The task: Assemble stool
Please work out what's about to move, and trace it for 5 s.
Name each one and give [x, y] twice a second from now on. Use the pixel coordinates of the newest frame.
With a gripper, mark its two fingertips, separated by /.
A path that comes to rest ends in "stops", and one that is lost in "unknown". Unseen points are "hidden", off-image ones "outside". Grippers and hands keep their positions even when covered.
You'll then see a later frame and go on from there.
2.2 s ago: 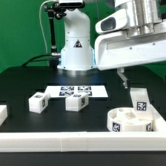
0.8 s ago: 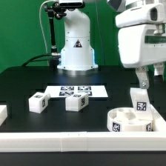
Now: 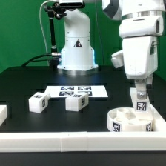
white stool leg: [141, 105] [141, 105] [140, 105] [141, 105] [144, 104] [145, 104] [144, 104] [143, 105] [144, 105] [146, 105] [146, 106]
gripper: [143, 99]/[147, 94] [140, 102]/[143, 98] [140, 102]/[143, 98] [136, 102]/[147, 99] [137, 101]/[152, 99] [137, 100]/[153, 100] [137, 100]/[153, 100] [139, 99]/[151, 100] [141, 99]/[148, 101] [143, 97]/[152, 102] [150, 83]/[165, 87]

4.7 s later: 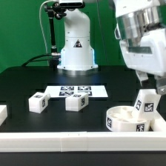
gripper: [147, 90]/[160, 95] [148, 84]/outside [144, 83]/outside [141, 85]/outside [142, 88]/outside [143, 89]/[164, 82] [148, 93]/[156, 86] [150, 97]/[147, 90] [150, 101]/[141, 93] [146, 99]/[142, 95] [142, 98]/[145, 94]

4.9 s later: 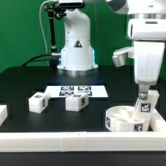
round white stool seat: [127, 120] [128, 117] [127, 114] [127, 113] [127, 116] stops
white stool leg: [145, 106] [144, 105] [142, 104] [136, 104] [134, 105] stops
gripper: [143, 99]/[143, 94] [138, 95]/[146, 92] [135, 95]/[147, 93] [128, 95]/[143, 95] [121, 94]/[146, 95] [103, 75]/[133, 75] [87, 77]/[117, 78] [77, 80]/[105, 81] [64, 83]/[91, 85] [60, 82]/[85, 85] [63, 87]/[85, 89]

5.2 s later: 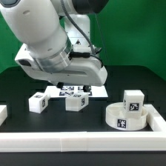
white stool leg: [77, 102] [77, 102] [77, 102] [77, 102] [76, 102] [81, 96] [91, 88] [100, 80] [106, 76] [113, 80] [112, 80]
gripper: [61, 88]/[84, 91] [61, 94]/[82, 97] [60, 95]/[81, 99] [63, 99]/[84, 103] [68, 101]/[81, 103] [70, 101]/[81, 103] [91, 79]/[103, 82] [94, 80]/[106, 82] [99, 75]/[113, 76] [110, 79]/[124, 80] [119, 82]/[134, 81]

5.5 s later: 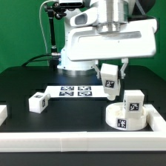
white stool leg: [134, 105] [131, 104] [129, 104] [127, 103] stops
white stool leg: [110, 81] [111, 84] [111, 88] [112, 91] [110, 92] [109, 93] stops
gripper: [103, 79]/[118, 79] [107, 81]/[121, 80] [105, 87]/[119, 87] [106, 89]/[119, 89] [104, 90]/[121, 90] [100, 87]/[127, 86] [97, 77]/[125, 75] [93, 78]/[121, 77] [96, 81]/[123, 80] [96, 82]/[123, 79] [96, 82]/[120, 79]

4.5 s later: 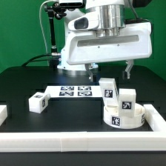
white stool leg: [127, 104] [127, 104] [127, 104] [127, 104] [127, 104] [129, 103] [133, 104] [133, 104] [133, 105] [130, 105] [128, 105]
white stool leg: [109, 93] [109, 93] [109, 93] [109, 93] [109, 93] [109, 93] [113, 94] stops
gripper: [96, 82]/[123, 79] [96, 82]/[120, 79] [100, 82]/[117, 79] [104, 84]/[112, 80] [107, 87]/[111, 84] [106, 86]/[111, 84] [106, 87]/[117, 85] [107, 87]/[120, 86] [107, 86]/[121, 86] [108, 86]/[121, 87] [112, 86]/[121, 88]

